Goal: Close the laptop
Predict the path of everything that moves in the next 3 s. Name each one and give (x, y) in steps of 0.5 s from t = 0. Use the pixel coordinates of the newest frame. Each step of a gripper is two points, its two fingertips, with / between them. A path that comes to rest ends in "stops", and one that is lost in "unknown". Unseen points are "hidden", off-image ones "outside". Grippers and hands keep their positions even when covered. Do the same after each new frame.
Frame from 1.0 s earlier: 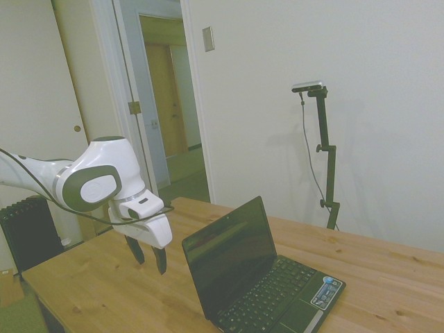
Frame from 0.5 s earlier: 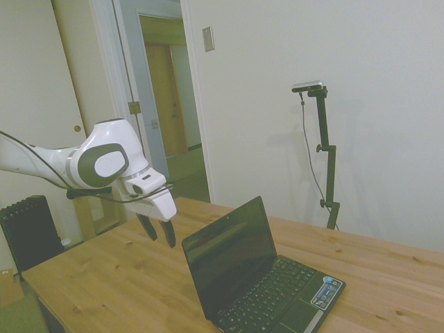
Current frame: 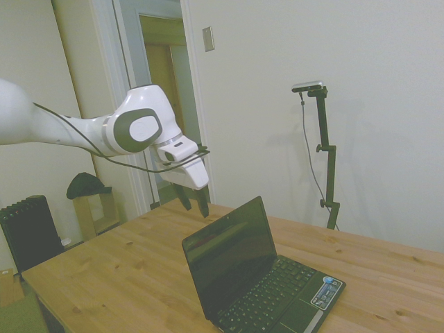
black laptop: (255, 276) (255, 276) (255, 276) (256, 276) (264, 278) (276, 295) (279, 303)
gripper: (207, 215)/(191, 209) (219, 216)/(203, 209) (217, 217)/(206, 212) (222, 221)/(218, 219) (239, 232)/(239, 232) (267, 269)/(267, 269) (280, 302)/(280, 302)

